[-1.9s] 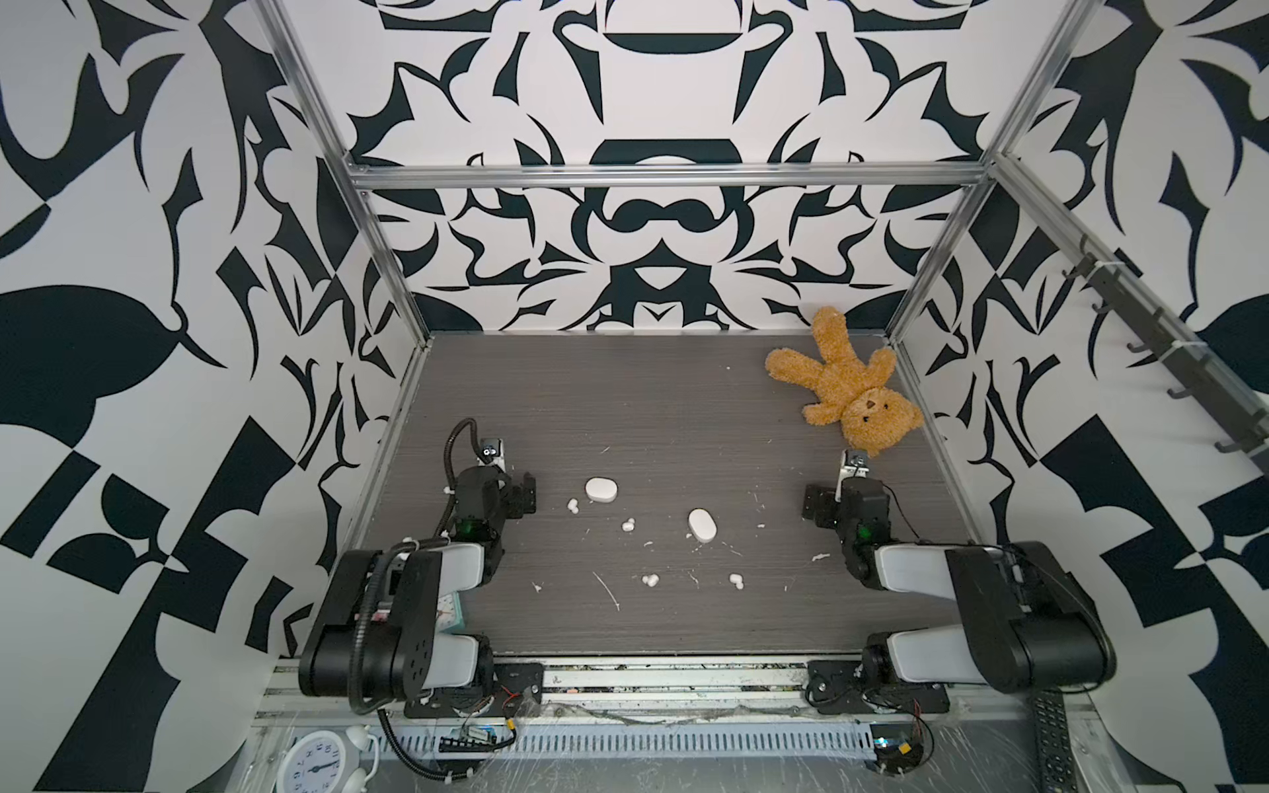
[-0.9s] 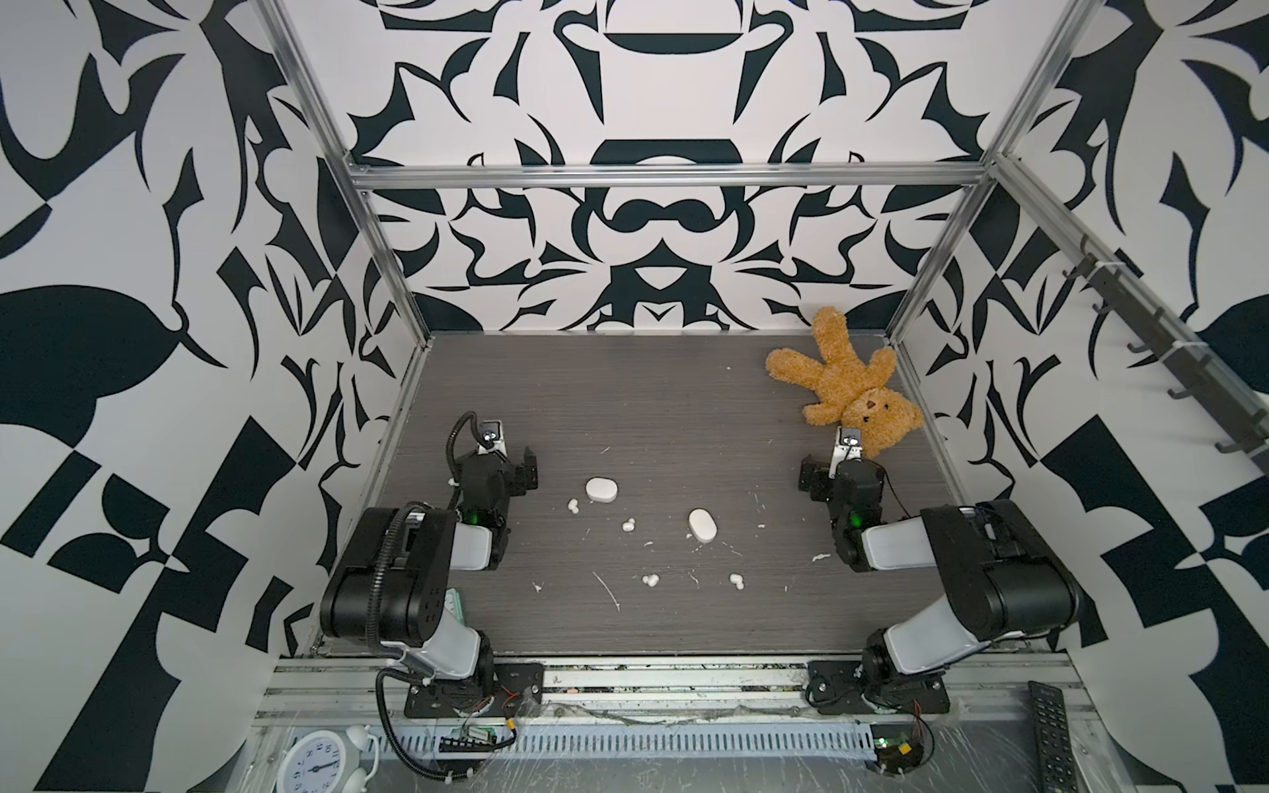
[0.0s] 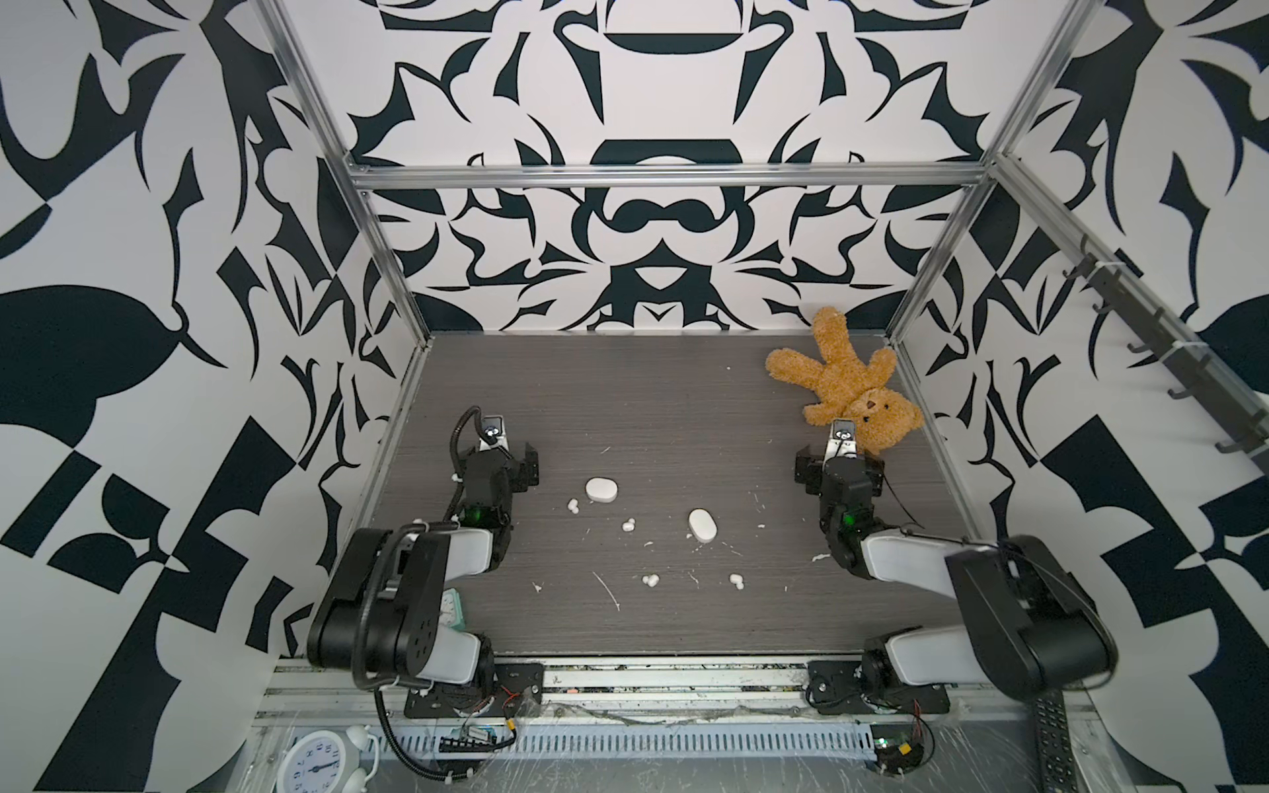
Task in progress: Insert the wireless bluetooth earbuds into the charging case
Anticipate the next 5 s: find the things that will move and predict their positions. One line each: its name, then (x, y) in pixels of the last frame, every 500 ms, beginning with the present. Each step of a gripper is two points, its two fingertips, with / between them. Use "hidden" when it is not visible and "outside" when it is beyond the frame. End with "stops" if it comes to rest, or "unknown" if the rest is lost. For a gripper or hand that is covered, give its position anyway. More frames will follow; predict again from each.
robot's left gripper: (476, 446)/(526, 443) (460, 427)/(508, 400) (457, 477)/(513, 454) (427, 501)/(487, 474) stops
robot's right gripper: (810, 446)/(863, 451) (824, 403)/(874, 430) (689, 455)/(743, 463) (620, 475)/(673, 479) (581, 474)/(632, 479) (576, 486)/(620, 490) stops

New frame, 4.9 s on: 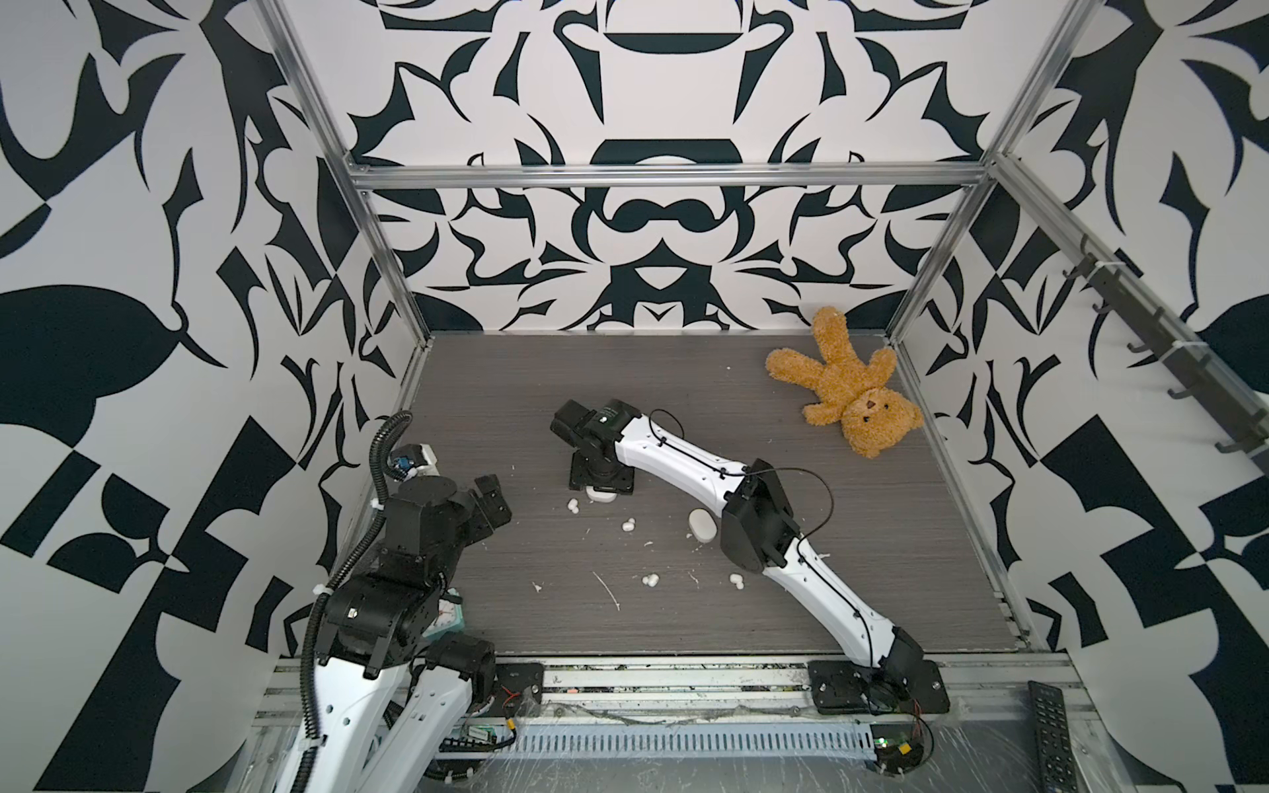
white earbud charging case: (601, 490) (603, 490) (603, 490) (608, 482) (614, 475) (647, 454) (658, 471) (658, 492) (654, 504) stops
robot's left gripper: (437, 504)/(495, 479) (437, 504)/(495, 479) (437, 504)/(495, 479) (437, 504)/(495, 479) (464, 501)/(520, 486) (550, 469)/(599, 497) (604, 473)/(635, 523) (619, 477)/(648, 531) (621, 477)/(650, 531) stops
robot's right gripper: (581, 487)/(616, 490) (586, 492)/(618, 494) (586, 491)/(619, 493) (589, 491)/(618, 492) (593, 481)/(623, 481) (641, 444)/(671, 444) (641, 478)/(665, 472) (638, 499)/(657, 491) (630, 511)/(647, 500) stops

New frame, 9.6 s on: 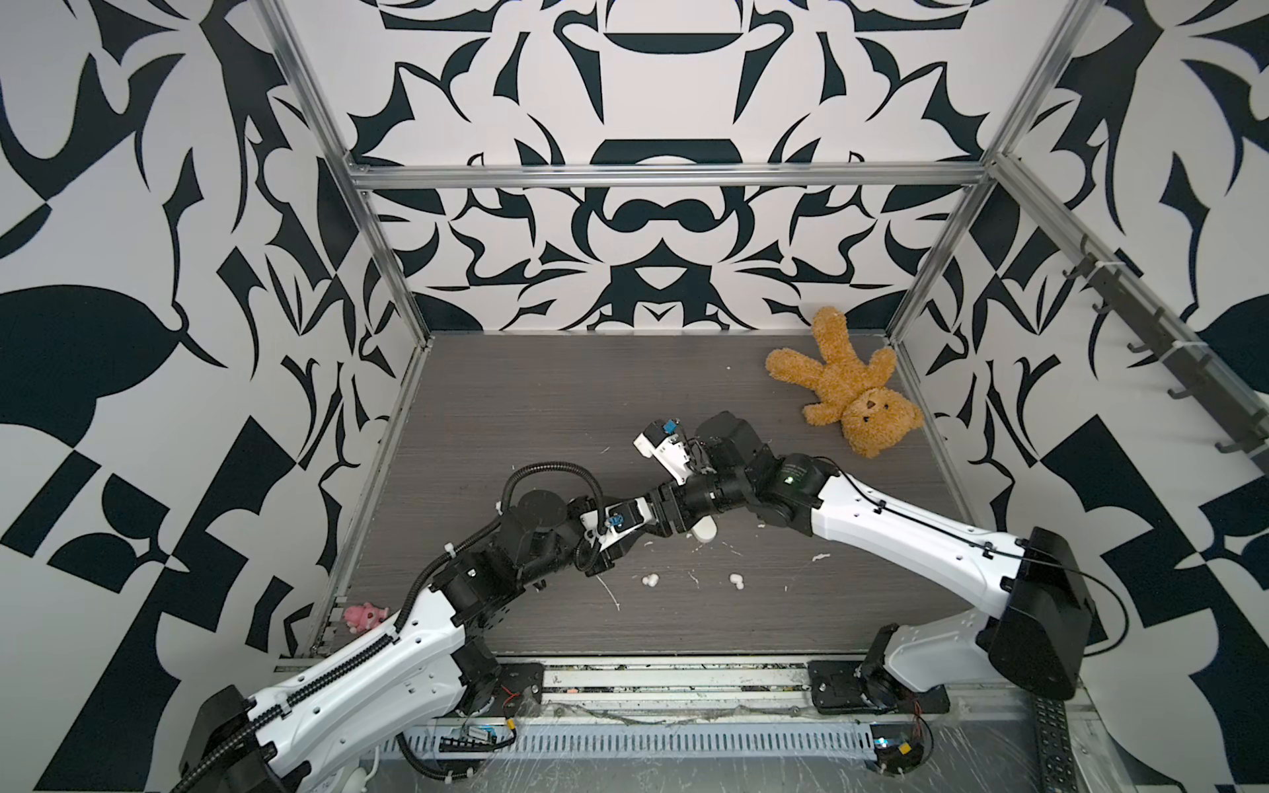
white earbud charging case: (644, 510) (644, 511) (643, 513) (643, 521) (645, 541) (646, 556) stops
robot's left gripper: (635, 502)/(646, 528) (634, 501)/(644, 527) (634, 503)/(644, 529) (642, 518)/(652, 544) (650, 544)/(655, 570) (653, 554)/(657, 581) stops
robot's right gripper: (622, 519)/(640, 508) (621, 518)/(638, 507) (619, 515)/(641, 501) (649, 519)/(672, 489) (669, 552)/(682, 511) (658, 572)/(669, 524) (657, 576)/(670, 526) (656, 575)/(669, 526) (654, 569)/(671, 521) (656, 561)/(675, 515) (658, 540)/(684, 498)

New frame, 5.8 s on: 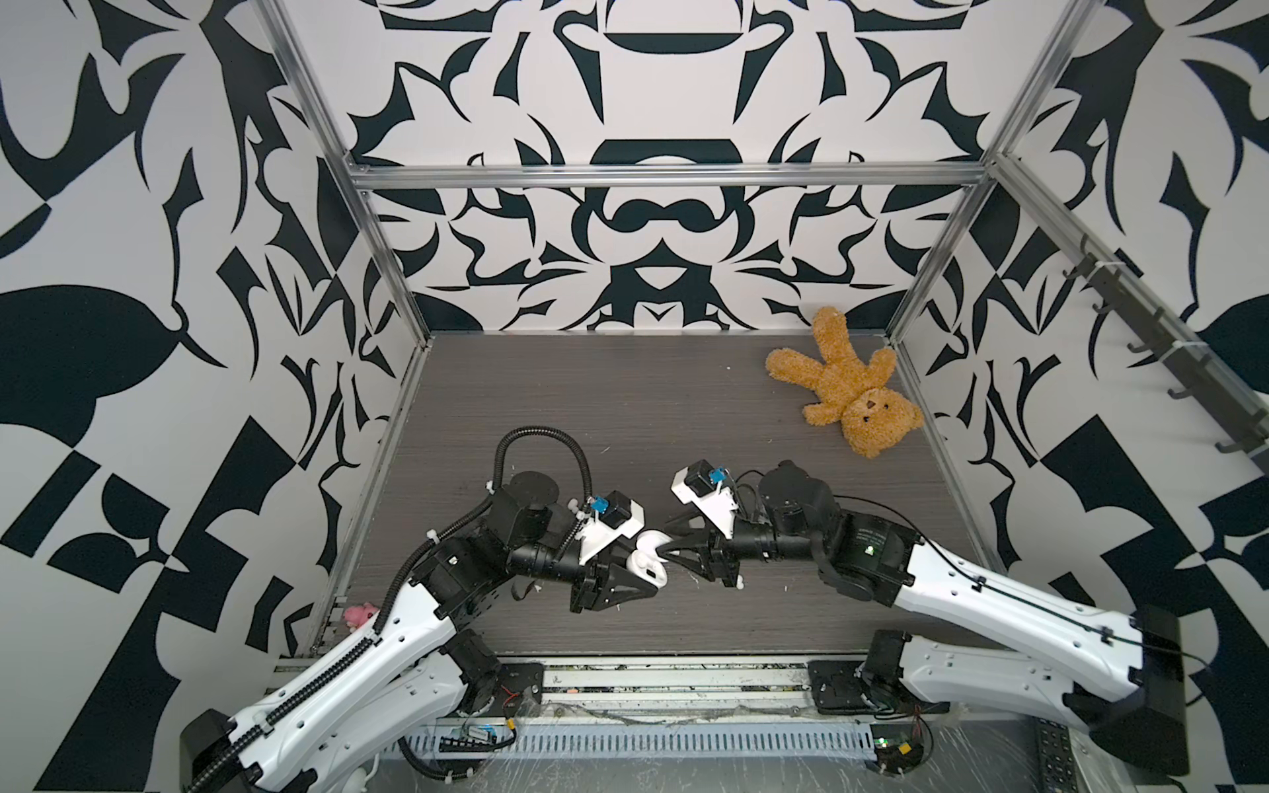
white earbud charging case: (648, 557) (648, 558) (650, 557) (649, 548) (634, 519) (616, 486) (609, 473) (609, 485) stops
robot's left gripper: (653, 565)/(654, 591) (653, 563)/(655, 589) (653, 567)/(654, 592) (647, 541)/(656, 590) (595, 484)/(630, 541) (492, 451)/(556, 463) (445, 459)/(513, 452) stops
robot's right gripper: (658, 549)/(665, 528) (656, 553)/(659, 540) (655, 547)/(657, 542) (656, 537)/(657, 532) (641, 484)/(644, 480) (625, 468)/(627, 464) (612, 456)/(614, 452) (613, 469)/(614, 465) stops

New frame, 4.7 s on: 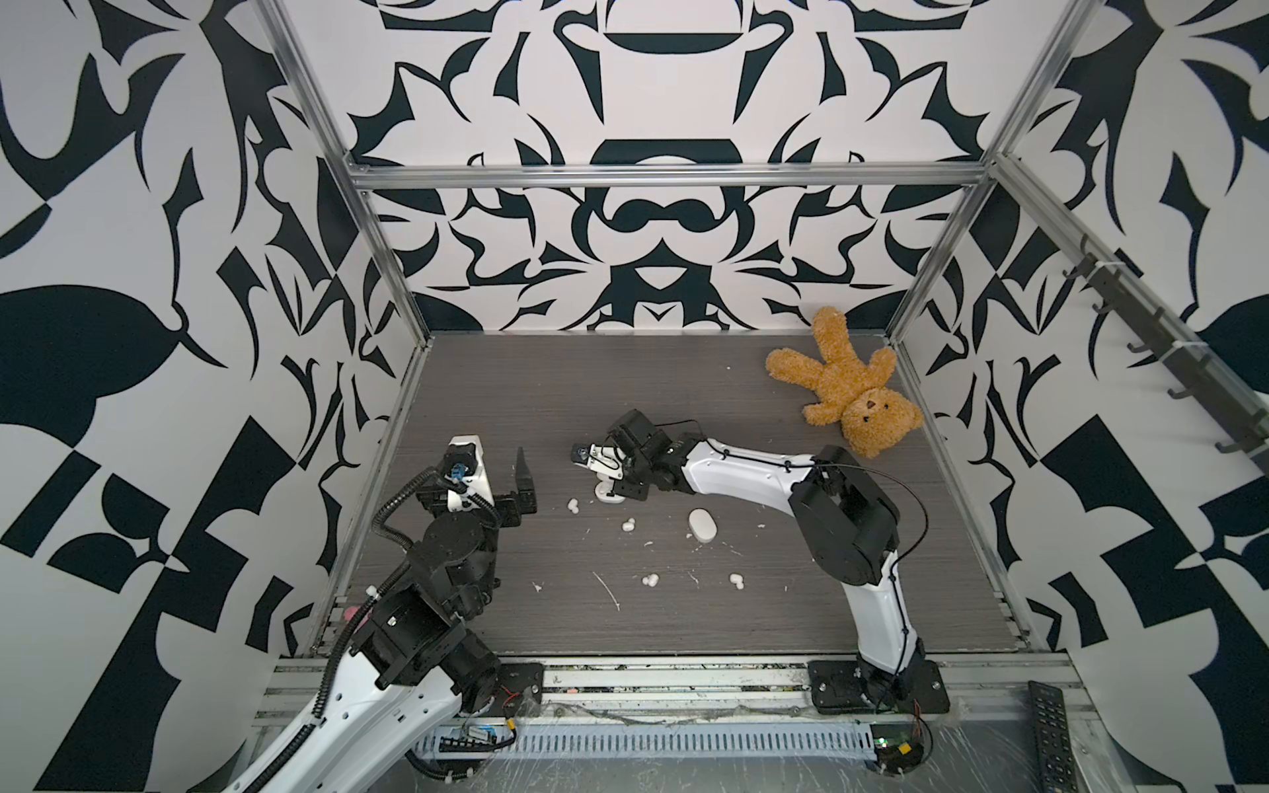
robot's left gripper: (452, 454)/(520, 450) (451, 454)/(519, 450) (451, 454)/(519, 450) (451, 454)/(519, 450) (452, 454)/(520, 450) (453, 454)/(521, 450) (467, 452)/(533, 453) (468, 492)/(530, 486) (459, 498)/(522, 488) stops
robot's right gripper: (612, 473)/(613, 469) (609, 476)/(610, 472) (608, 478)/(608, 474) (606, 483)/(608, 474) (606, 487)/(609, 469) (601, 474)/(607, 449) (600, 509)/(618, 461) (633, 555)/(647, 522) (634, 543)/(642, 522) (624, 534)/(628, 520) (624, 533)/(627, 521)

